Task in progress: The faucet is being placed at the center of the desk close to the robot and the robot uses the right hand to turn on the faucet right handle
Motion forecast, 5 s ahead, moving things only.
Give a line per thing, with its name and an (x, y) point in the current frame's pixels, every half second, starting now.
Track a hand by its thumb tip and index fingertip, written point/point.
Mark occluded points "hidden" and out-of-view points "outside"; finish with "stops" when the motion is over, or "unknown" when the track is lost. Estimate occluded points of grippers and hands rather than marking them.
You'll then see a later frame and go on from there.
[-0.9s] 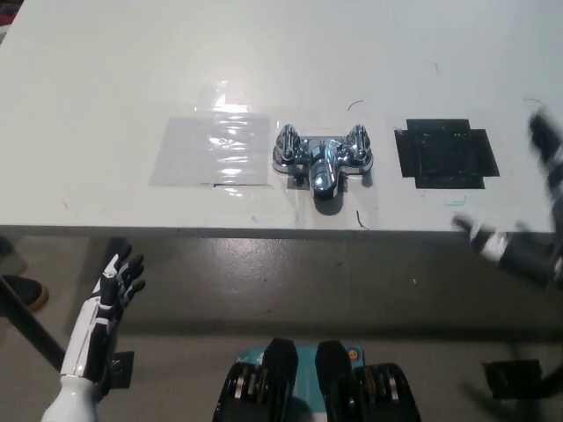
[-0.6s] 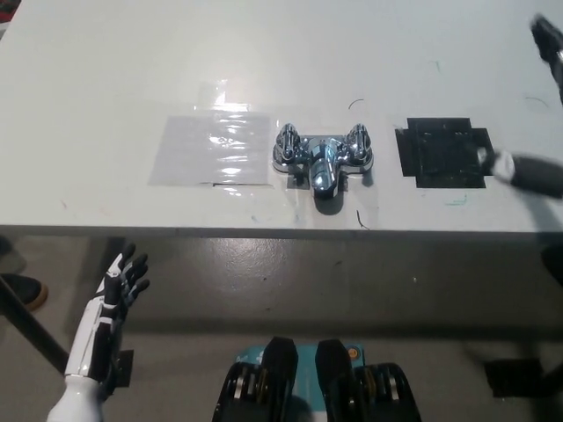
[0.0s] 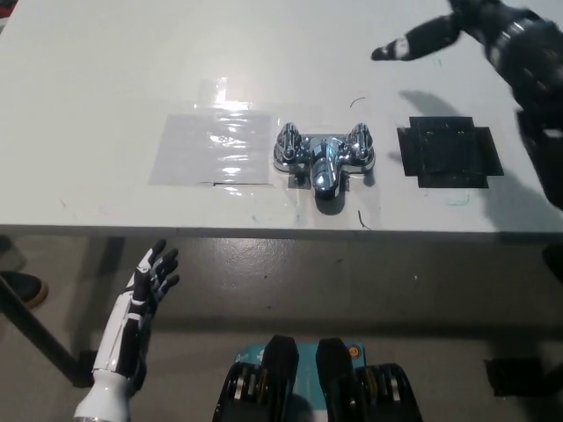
chrome faucet lever handle: (360, 141) (360, 141) (360, 141) (360, 141) (360, 141) (362, 140) (362, 140) (363, 140) (365, 140) (373, 138) (378, 135)
left robot hand: (137, 269)/(164, 241) (144, 269)/(171, 241) (137, 272)/(165, 242) (136, 284)/(163, 254) (133, 289)/(161, 260) (131, 290)/(159, 260) stops
right robot hand: (372, 56)/(409, 0) (331, 86)/(320, 0) (320, 118)/(312, 41) (333, 130)/(325, 57) (351, 151)/(341, 78) (350, 159)/(350, 93) (345, 176)/(345, 113) (344, 179)/(350, 111) (345, 167)/(363, 99) (362, 160)/(378, 99) (375, 166)/(395, 105)

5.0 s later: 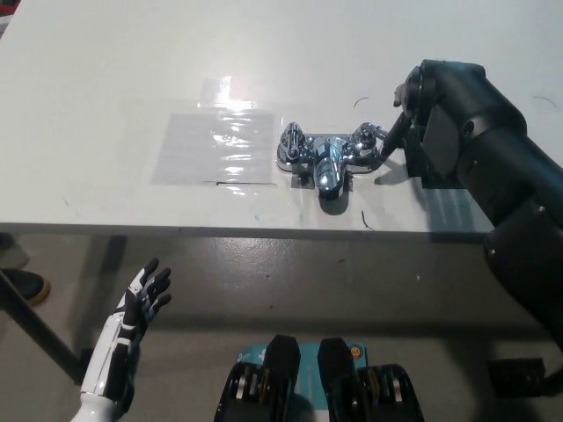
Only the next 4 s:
left robot hand: (128, 290)/(157, 259) (128, 289)/(157, 258) (127, 288)/(156, 258) (129, 286)/(158, 256) (131, 276)/(160, 246) (133, 236)/(162, 206) (138, 214)/(166, 185) (135, 242)/(165, 211) (130, 273)/(158, 244)
right robot hand: (375, 166)/(395, 105) (371, 156)/(404, 86) (378, 143)/(412, 75) (386, 146)/(414, 84) (369, 140)/(385, 87) outside (524, 4)/(561, 0) (456, 280)/(493, 127) (452, 325)/(502, 211)

